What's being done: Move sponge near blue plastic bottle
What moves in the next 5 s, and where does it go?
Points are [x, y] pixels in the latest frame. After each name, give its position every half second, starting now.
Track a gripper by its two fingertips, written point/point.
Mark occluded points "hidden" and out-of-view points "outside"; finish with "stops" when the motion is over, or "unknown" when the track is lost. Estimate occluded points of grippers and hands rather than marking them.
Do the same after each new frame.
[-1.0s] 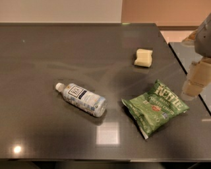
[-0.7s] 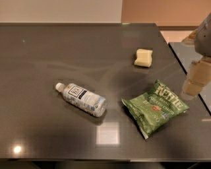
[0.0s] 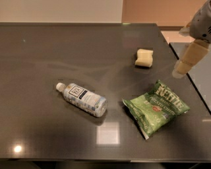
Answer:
yellow sponge: [143, 58] [143, 58] [143, 58] [143, 58] [143, 58] [143, 58] [143, 58] [143, 58] [142, 56] [133, 59] [121, 66]
robot gripper with tan fingers: [177, 76]/[180, 33] [168, 64]/[178, 28] [157, 58]/[171, 29] [150, 61]/[164, 33] [145, 65]/[160, 38] [142, 67]/[155, 46] [143, 65]/[149, 54] [144, 63]/[146, 57] [144, 61]/[145, 57] [136, 65]/[137, 60] [127, 72]/[127, 65]

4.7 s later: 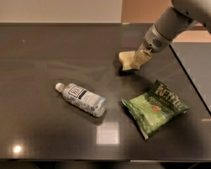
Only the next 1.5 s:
yellow sponge: [129, 61] [117, 69] [106, 76] [104, 78]
robot gripper with tan fingers: [134, 67]/[134, 62] [123, 74]/[123, 66] [114, 81]/[113, 71] [113, 83]/[112, 73]

